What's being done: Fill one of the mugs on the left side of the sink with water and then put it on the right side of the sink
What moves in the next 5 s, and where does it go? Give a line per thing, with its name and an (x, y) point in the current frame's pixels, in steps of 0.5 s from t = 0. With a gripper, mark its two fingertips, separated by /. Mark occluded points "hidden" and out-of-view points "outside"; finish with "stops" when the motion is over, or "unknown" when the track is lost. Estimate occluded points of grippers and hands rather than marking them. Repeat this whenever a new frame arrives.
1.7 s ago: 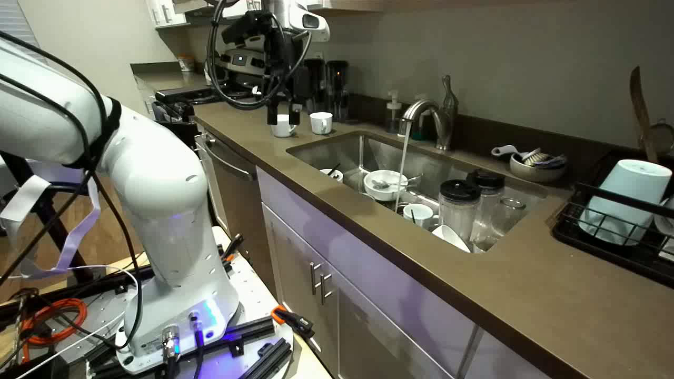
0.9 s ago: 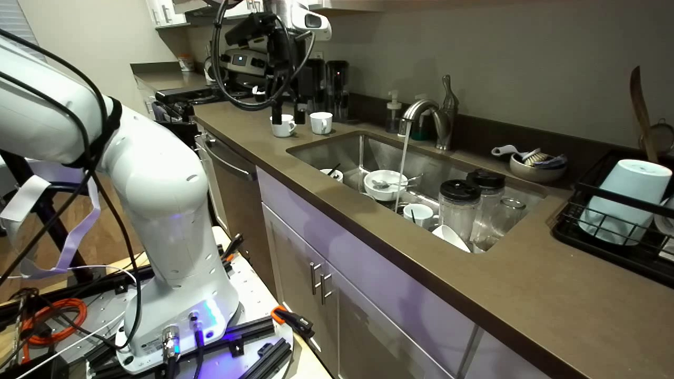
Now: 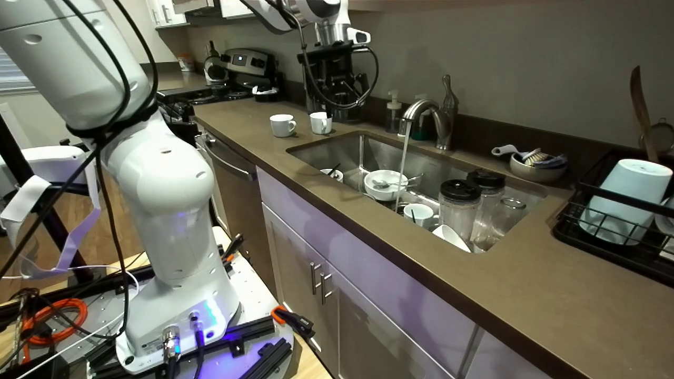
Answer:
gripper: (360, 115)/(332, 118) (370, 112)/(343, 115) (360, 109)/(335, 113) (351, 114)/(329, 118) (348, 119)/(327, 123) (344, 120)/(323, 123) (344, 121)/(323, 123) (344, 122)/(323, 124) (337, 126)/(319, 128) (331, 128)/(323, 129) (331, 129)/(323, 130)

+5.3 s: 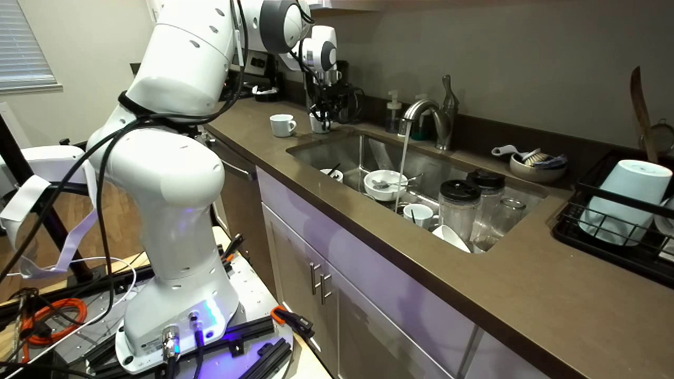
white mug: (320, 122) (319, 123) (317, 126) (319, 123) (322, 118) (322, 120) (321, 130) (320, 139) (330, 140) (339, 141) (349, 142)
gripper: (329, 129)/(325, 130) (328, 130)/(324, 130) (326, 132)/(322, 132) (323, 129)/(319, 129) (325, 124)/(321, 124) (334, 126)/(330, 127) (326, 139)/(322, 139) (318, 149)/(314, 149) (330, 152)/(326, 152) (341, 150)/(337, 150) (348, 153)/(344, 152)

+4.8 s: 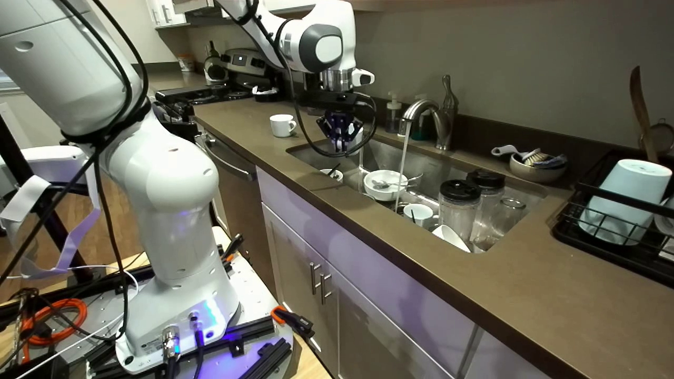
white mug: (345, 141) (355, 143) (364, 146) (374, 149) (384, 152) (396, 155) (405, 157) stops
gripper: (344, 152)/(339, 152) (358, 153)/(353, 152) (369, 157)/(364, 156) (369, 160)/(364, 159) (384, 161)/(379, 160) (395, 163)/(390, 162) (404, 165)/(399, 164) stops

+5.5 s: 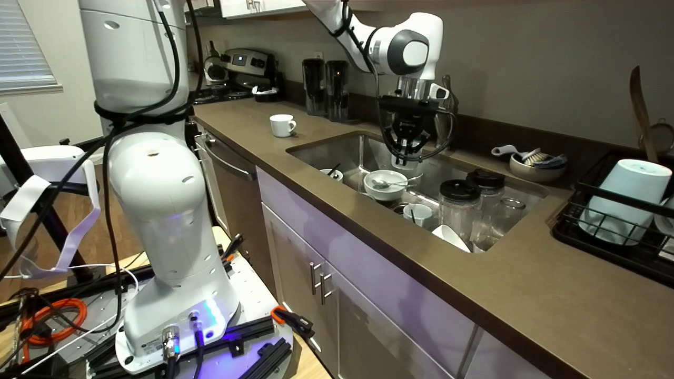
white mug: (405, 158) (401, 163) (384, 173) (378, 167) (379, 169) (382, 171) (385, 171) (387, 172) (390, 173) (389, 174) (390, 168)
gripper: (404, 165)/(399, 164) (401, 168)/(396, 167) (382, 176)/(377, 175) (374, 174)/(369, 173) (374, 177)/(369, 176) (377, 179)/(372, 178) (379, 178)/(374, 177) (375, 182)/(370, 181) (383, 185)/(377, 184) (379, 188)/(374, 186) (383, 173)/(378, 172)

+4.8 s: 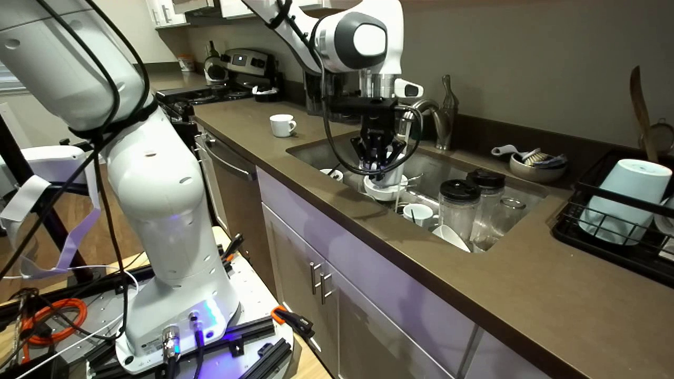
white mug: (386, 172) (394, 162) (395, 159) (396, 157) (396, 155) (400, 156) (404, 158) (406, 162) (408, 166) (438, 170) (473, 174)
gripper: (379, 180)/(374, 179) (387, 168)/(382, 168) (386, 168)/(380, 168) (390, 165)/(385, 166) (390, 166)/(385, 166) (386, 168)/(381, 167) (390, 170)/(385, 169) (395, 176)/(390, 174) (394, 177)/(389, 176) (413, 199)/(407, 196) (441, 203)/(434, 200)

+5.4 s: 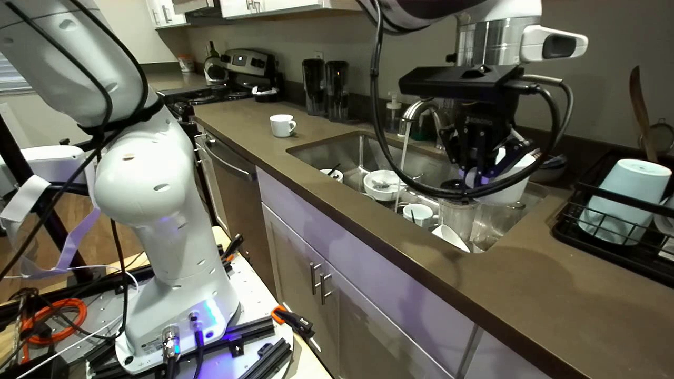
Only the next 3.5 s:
white mug: (500, 177) (516, 196) (531, 215) (543, 228) (553, 234) (557, 239) (558, 246) (553, 248)
gripper: (478, 197)/(470, 193) (498, 215)/(490, 211) (503, 237)/(495, 232) (509, 248)/(500, 242) (523, 250)/(515, 244) (528, 256)/(520, 249) (528, 266)/(520, 259) (533, 267)/(512, 251)

